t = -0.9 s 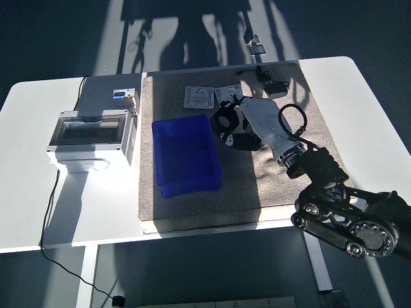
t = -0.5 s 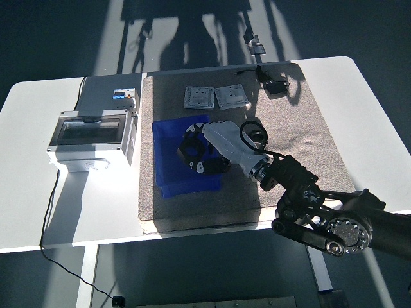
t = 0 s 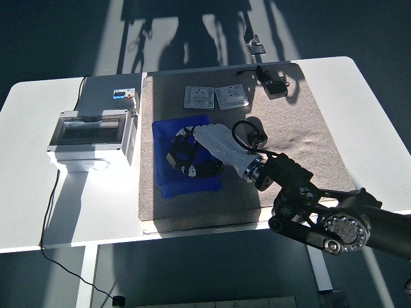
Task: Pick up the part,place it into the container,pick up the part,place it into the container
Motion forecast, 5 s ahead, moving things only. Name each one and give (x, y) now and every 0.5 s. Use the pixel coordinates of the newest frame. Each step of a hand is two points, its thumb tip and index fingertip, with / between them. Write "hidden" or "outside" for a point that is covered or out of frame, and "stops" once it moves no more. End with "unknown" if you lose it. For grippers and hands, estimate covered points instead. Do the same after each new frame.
black hex nut: (180, 156) (184, 169) (173, 175) stops
black hex nut: (257, 139) (257, 139) (257, 139) (257, 139) (257, 139) (257, 139) (257, 139) (255, 141) (253, 140) (250, 123) (200, 133)
five-fingered robot hand: (181, 167)/(174, 141) (182, 165)/(175, 132) (201, 138)/(202, 103) (249, 132)/(264, 95) (251, 138)/(272, 98) (246, 146)/(266, 105) (242, 152)/(256, 113) (247, 156)/(256, 128) (251, 153)/(255, 130) (248, 135)/(251, 112) (203, 145)/(200, 120)

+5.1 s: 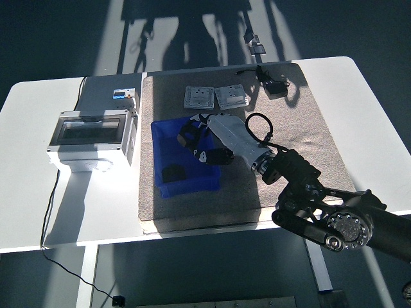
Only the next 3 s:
black hex nut: (188, 136) (188, 148) (191, 153) (195, 157) (192, 150) stops
five-fingered robot hand: (191, 148)/(187, 123) (192, 160)/(188, 134) (193, 160)/(191, 129) (201, 132)/(207, 93) (232, 102)/(249, 66) (290, 76)/(307, 51) (315, 67)/(328, 55)

